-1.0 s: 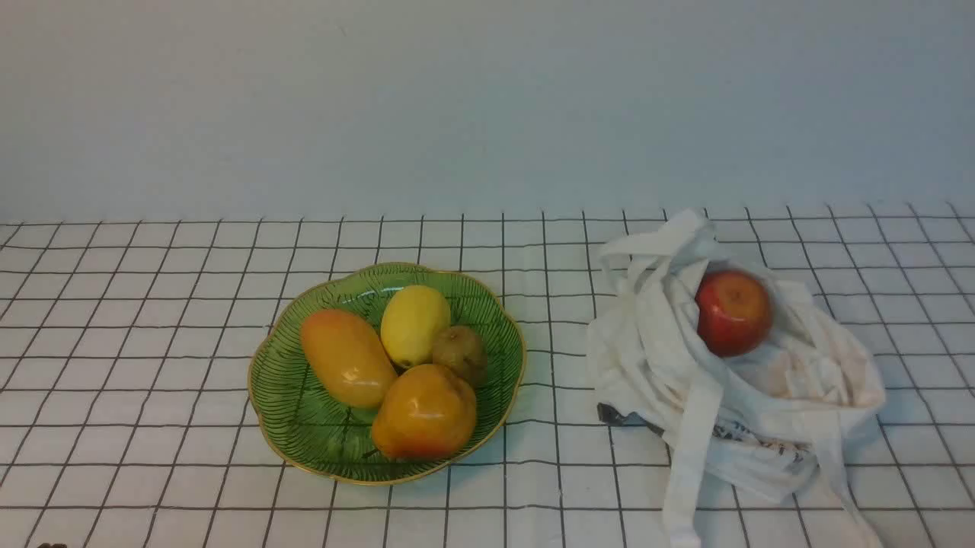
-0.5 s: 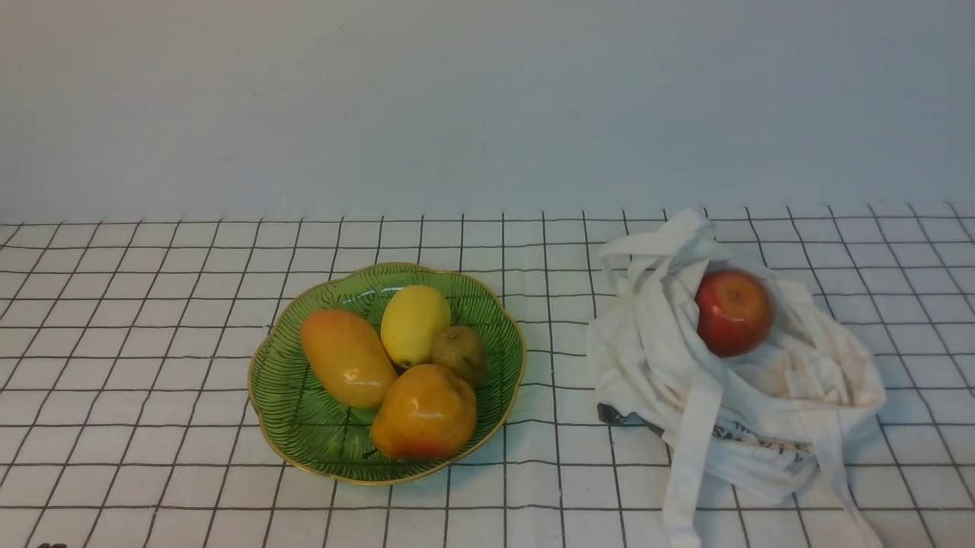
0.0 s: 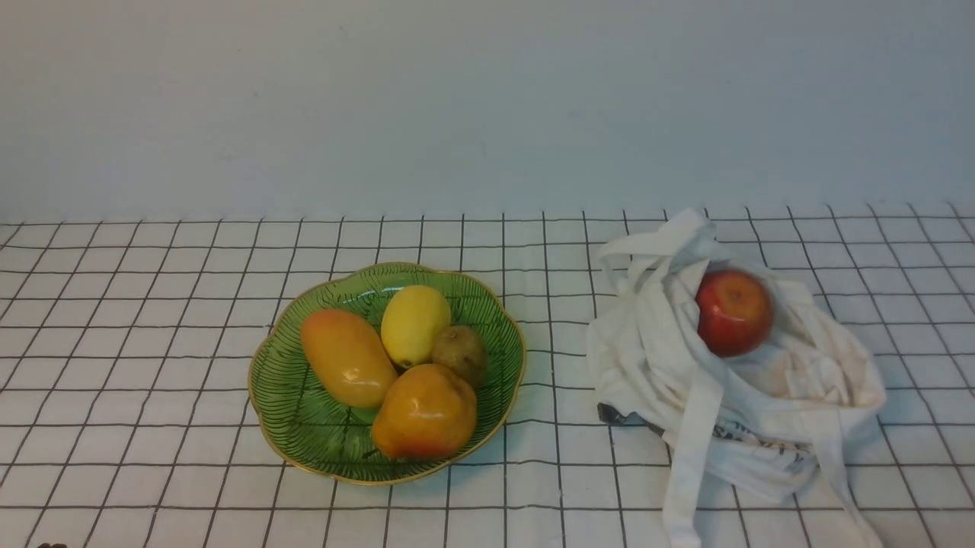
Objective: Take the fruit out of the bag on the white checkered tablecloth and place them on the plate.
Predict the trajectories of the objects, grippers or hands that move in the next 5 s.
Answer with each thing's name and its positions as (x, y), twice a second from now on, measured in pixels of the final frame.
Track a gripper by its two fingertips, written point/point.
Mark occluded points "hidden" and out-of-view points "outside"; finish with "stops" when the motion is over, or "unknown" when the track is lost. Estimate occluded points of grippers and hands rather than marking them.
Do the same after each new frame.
red apple: (733, 312) (733, 312) (733, 312) (733, 312) (733, 312) (733, 312) (738, 293) (678, 234) (370, 330) (324, 381) (322, 407)
robot's right gripper: outside outside outside (847, 337)/(848, 337) (743, 279)/(773, 270) (702, 319)/(768, 297) (715, 301)/(773, 281) (693, 202)/(760, 186) (338, 350)/(394, 304) (308, 389)/(361, 343) (299, 377)/(361, 323)

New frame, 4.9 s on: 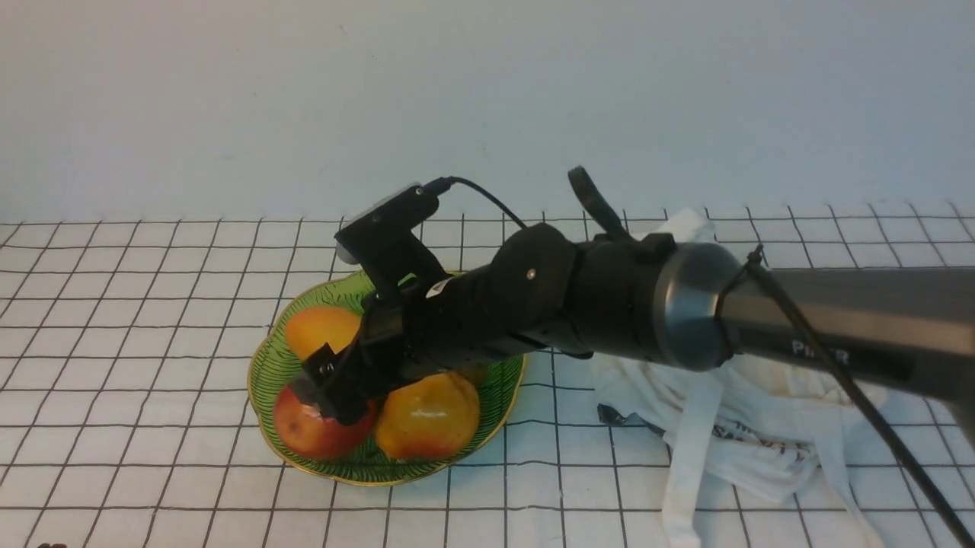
red apple: (324, 411) (311, 393) stops
robot's right gripper: (302, 390)/(364, 336) (434, 159)/(473, 140) outside outside outside outside outside outside outside stops

